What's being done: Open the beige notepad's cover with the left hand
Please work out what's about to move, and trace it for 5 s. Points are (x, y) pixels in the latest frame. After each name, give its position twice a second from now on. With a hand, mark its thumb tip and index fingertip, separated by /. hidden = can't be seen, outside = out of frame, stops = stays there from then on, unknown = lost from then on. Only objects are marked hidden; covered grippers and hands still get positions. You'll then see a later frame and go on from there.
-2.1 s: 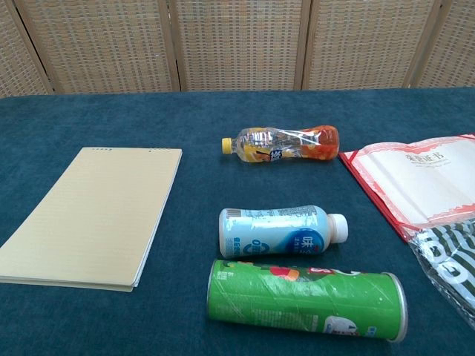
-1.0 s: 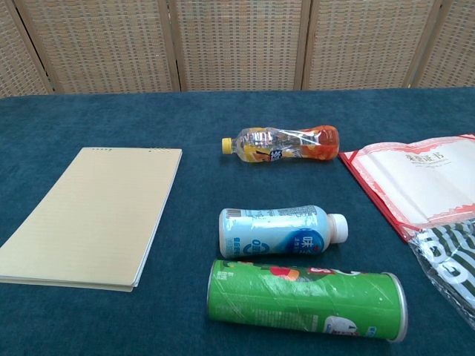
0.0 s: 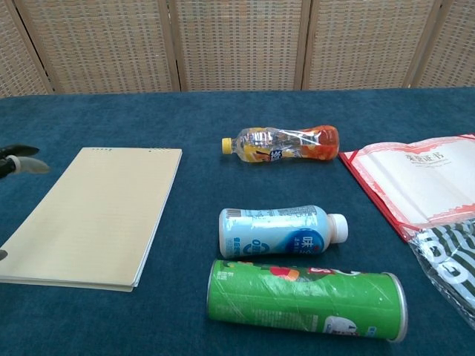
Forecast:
beige notepad: (92, 217) (92, 217) (92, 217) (92, 217) (92, 217) (93, 217) (95, 213) (100, 204) (106, 194) (113, 184) (117, 179)
left robot hand: (7, 253)/(49, 169) (37, 273)/(79, 201) (47, 280)/(87, 213) (52, 281)/(91, 217) (57, 283)/(96, 220) (59, 281)/(96, 220) (62, 276)/(96, 217) (64, 262)/(98, 208) (67, 242)/(99, 195) (75, 221)/(106, 182) (80, 210)/(111, 178)

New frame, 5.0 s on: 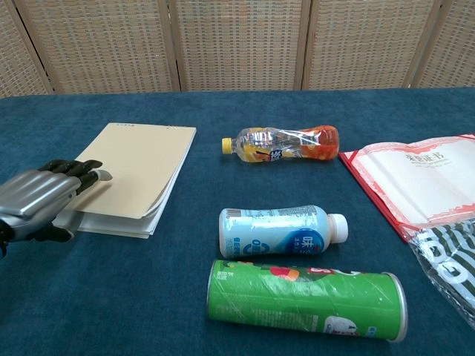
beige notepad: (117, 179) (116, 179) (116, 178) (115, 178) (112, 177) (107, 179) (97, 188) (83, 203) (69, 219) (53, 234) (34, 251)
left robot hand: (80, 210)/(111, 178) (79, 202)/(109, 173) (79, 193)/(106, 164) (74, 192)/(98, 165) (64, 172)/(85, 159) (57, 154)/(74, 151) (48, 165)/(68, 161) (32, 182)/(55, 177) (12, 202)/(39, 195) (2, 219)/(19, 211) outside

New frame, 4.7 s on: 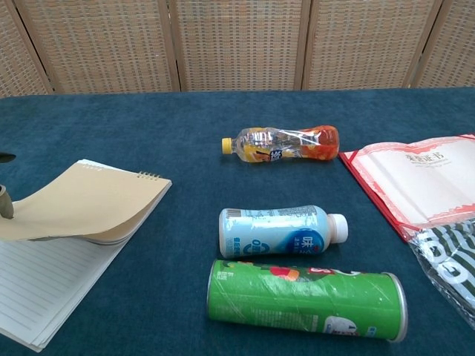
beige notepad: (46, 241) (27, 257) (16, 271) (7, 281) (10, 269) (17, 248) (29, 227) (41, 210) (52, 202) (69, 192) (84, 186)
left robot hand: (0, 225)/(10, 217) outside outside outside outside (0, 139)/(18, 130) (17, 114)/(33, 107) (41, 77)/(55, 74) (56, 63)/(68, 61) (83, 53)/(94, 50) (106, 46)/(116, 44)

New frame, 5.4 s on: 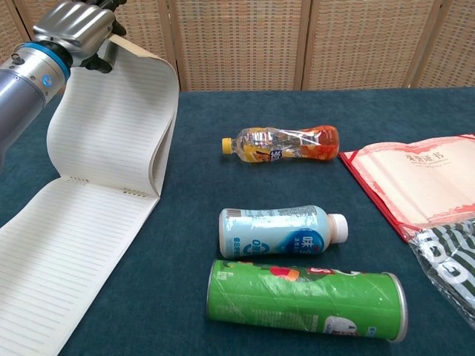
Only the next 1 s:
beige notepad: (93, 183) (97, 198) (99, 202)
left robot hand: (113, 43)/(122, 41) (120, 74)/(134, 45) (116, 84)/(129, 41)

